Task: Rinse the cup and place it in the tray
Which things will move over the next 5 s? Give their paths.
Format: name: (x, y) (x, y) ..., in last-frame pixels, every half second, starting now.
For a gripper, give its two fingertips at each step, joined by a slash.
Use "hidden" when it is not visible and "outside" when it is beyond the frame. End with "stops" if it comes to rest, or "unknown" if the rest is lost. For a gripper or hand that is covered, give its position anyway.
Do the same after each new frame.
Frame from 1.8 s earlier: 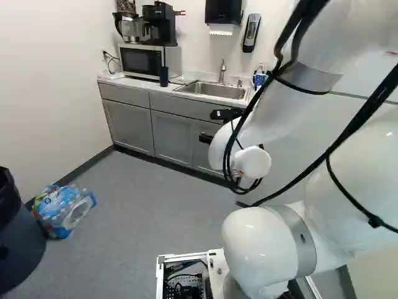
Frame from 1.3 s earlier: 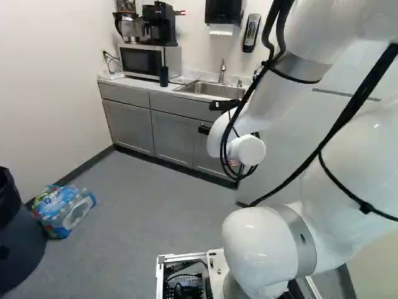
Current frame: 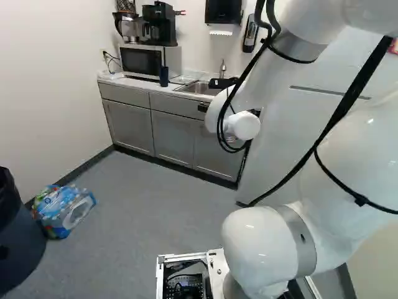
black gripper with orange tips: (203, 106)/(234, 111) (203, 99)/(235, 105) (203, 93)/(235, 98) (203, 87)/(235, 92) (203, 81)/(236, 86) (203, 76)/(236, 81) (203, 72)/(236, 77) (203, 67)/(237, 72) (204, 62)/(238, 67) (204, 56)/(239, 61) (205, 51)/(240, 55)

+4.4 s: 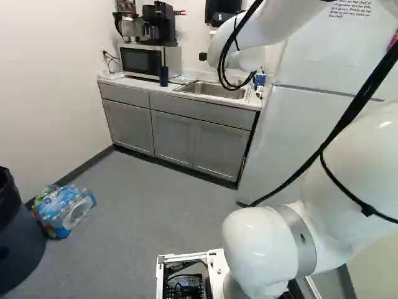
dark blue cup: (164, 77) (164, 77) (164, 77) (164, 77) (164, 77) (164, 77) (163, 78) (163, 78) (163, 80) (162, 82) (162, 85)
metal faucet handle: hidden hidden (223, 63) (223, 63) (223, 63) (223, 63) (223, 63) (225, 64) (226, 65) (229, 66) (232, 67)
black gripper with orange tips: (204, 57)/(239, 62) (205, 52)/(240, 56) (205, 47)/(241, 50) stops

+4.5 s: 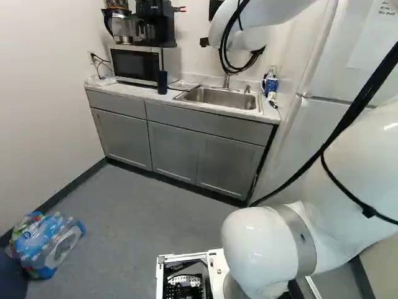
dark blue cup: (162, 82) (162, 85) (161, 87) (160, 89) (160, 91) (160, 93) stops
metal faucet handle: (229, 66) (232, 67) (236, 68) (240, 68) (244, 69) (246, 70) stops
black gripper with orange tips: (205, 44)/(241, 47) (205, 44)/(241, 47) (205, 44)/(241, 47) (205, 44)/(241, 47) (205, 44)/(241, 47) (205, 44)/(241, 47) (205, 44)/(241, 47) (205, 44)/(241, 47) (209, 47)/(243, 51) (212, 51)/(245, 54) (216, 57)/(248, 60)

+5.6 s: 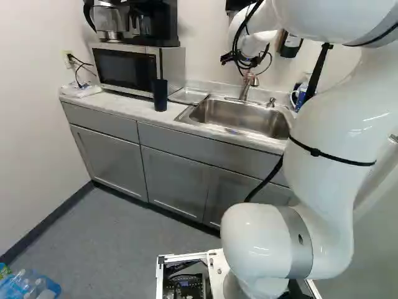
black gripper with orange tips: (223, 64)/(251, 66) (224, 66)/(252, 68) (226, 67)/(252, 69) (225, 65)/(251, 67) (226, 60)/(251, 63) (227, 60)/(253, 63) (230, 61)/(257, 63) (235, 63)/(263, 65) (240, 68)/(270, 71) (243, 78)/(274, 82) (244, 88)/(275, 91)

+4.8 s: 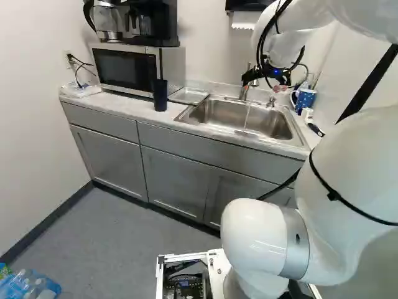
black gripper with orange tips: (244, 86)/(275, 89) (243, 90)/(275, 94) (237, 92)/(269, 95) (227, 92)/(259, 94) (217, 92)/(248, 94) (206, 92)/(238, 93) (196, 92)/(226, 92) (184, 91)/(214, 90) (172, 89)/(203, 88) (163, 90)/(194, 89) (156, 90)/(186, 90)

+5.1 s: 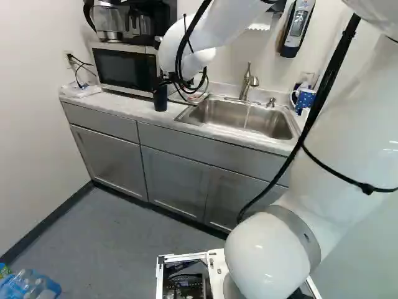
black gripper with orange tips: (155, 90)/(185, 90) (154, 90)/(183, 91) (152, 92)/(180, 93) (150, 93)/(178, 94) (149, 93)/(176, 96) (147, 95)/(174, 98) (147, 96)/(173, 99) (147, 97)/(172, 101) (150, 98)/(170, 101) (154, 98)/(167, 100) (156, 94)/(169, 96)

